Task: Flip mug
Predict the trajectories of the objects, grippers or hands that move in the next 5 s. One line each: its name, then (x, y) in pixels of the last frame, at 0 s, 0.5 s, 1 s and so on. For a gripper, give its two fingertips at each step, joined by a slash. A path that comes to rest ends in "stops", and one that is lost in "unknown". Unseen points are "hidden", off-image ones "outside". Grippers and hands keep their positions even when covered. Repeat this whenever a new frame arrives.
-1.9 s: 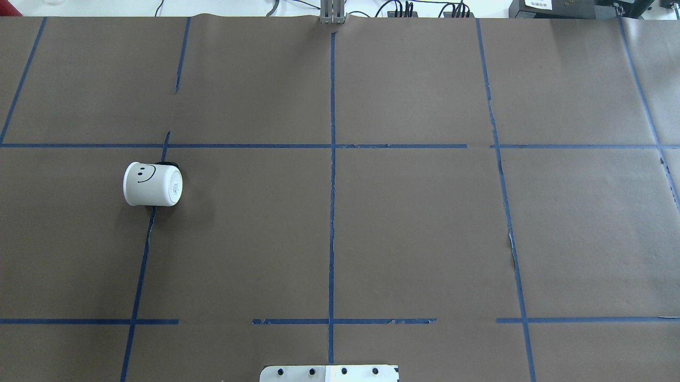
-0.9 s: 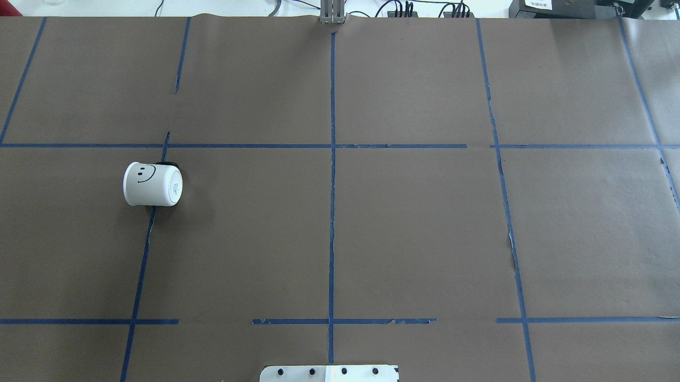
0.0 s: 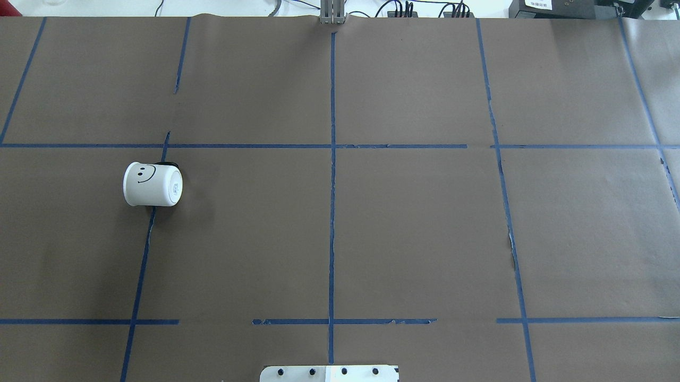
white smiley mug: (153, 185) (153, 185) (153, 185) (153, 185) (153, 185) (153, 185) (153, 185) (153, 185) (153, 185) (162, 177) (171, 169)
robot's left gripper: outside outside (16, 160)/(40, 148) (56, 162)/(74, 147) (78, 158)/(86, 133) (102, 170)/(107, 155) (128, 177)/(136, 169) (136, 178)/(145, 170) (145, 174)/(153, 167) (154, 172)/(156, 170) (162, 165)/(163, 165)

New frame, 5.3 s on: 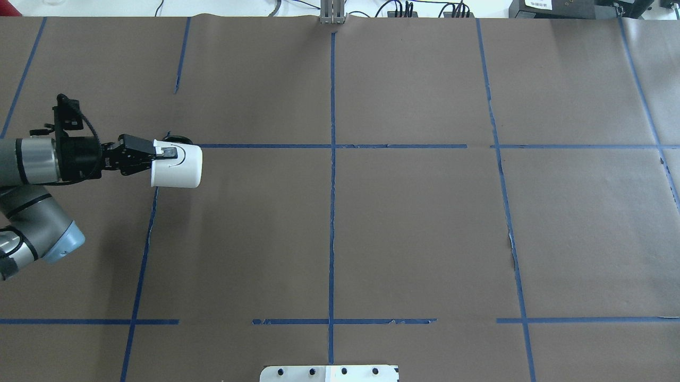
white smiley mug: (176, 164) (238, 139) (308, 146) (325, 163) (334, 176) hidden (330, 185) (328, 190) stops
robot's left gripper: (178, 154)/(178, 153) (245, 119)/(246, 117) (316, 130)/(318, 128) (346, 158)/(348, 157) (348, 170)/(350, 169) (346, 177)/(348, 176) (346, 181)/(349, 180) (342, 185)/(345, 184) (335, 187)/(353, 181) (320, 162)/(360, 150) (255, 119)/(301, 111)

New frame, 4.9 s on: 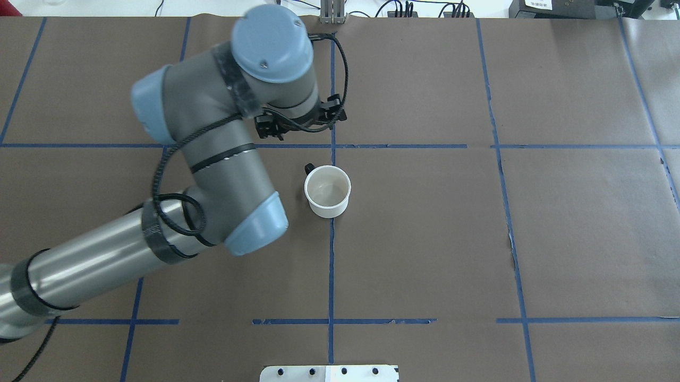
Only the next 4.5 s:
robot's left gripper: (281, 133)/(325, 124) (158, 73)/(207, 74) outside/(5, 40) outside outside outside outside outside stops

